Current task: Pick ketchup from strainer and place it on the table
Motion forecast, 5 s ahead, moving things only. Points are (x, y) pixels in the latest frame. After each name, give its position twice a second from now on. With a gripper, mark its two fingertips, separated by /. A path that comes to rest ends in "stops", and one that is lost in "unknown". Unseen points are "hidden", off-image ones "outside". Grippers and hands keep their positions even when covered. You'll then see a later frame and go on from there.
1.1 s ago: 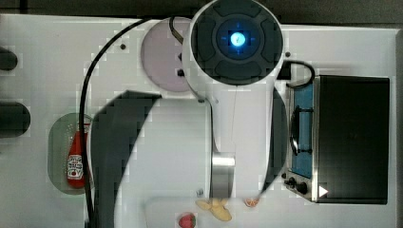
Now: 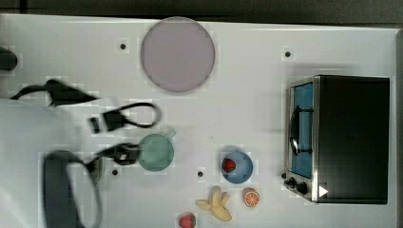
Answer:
red ketchup bottle: hidden (80, 156) (80, 156) (80, 156) (82, 156) (85, 156) (90, 150) (103, 123) (172, 109) (246, 122) (238, 122)
gripper: (127, 149)/(88, 131) (77, 162)/(42, 157) (75, 154)/(42, 153) (95, 159)/(67, 156) (93, 167)/(67, 163) (88, 164)/(68, 161) (85, 167)/(65, 161) (85, 139)/(60, 134) (180, 116)/(157, 108) (252, 137)/(233, 125) (230, 136)/(213, 128)

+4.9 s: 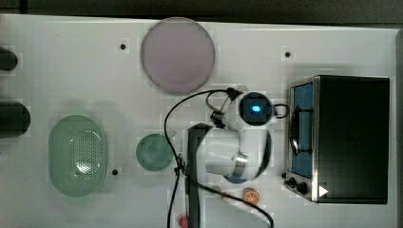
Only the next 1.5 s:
gripper: (238, 134)/(221, 125) (218, 147)/(198, 138) (226, 138)/(200, 127) (239, 108)/(205, 87)

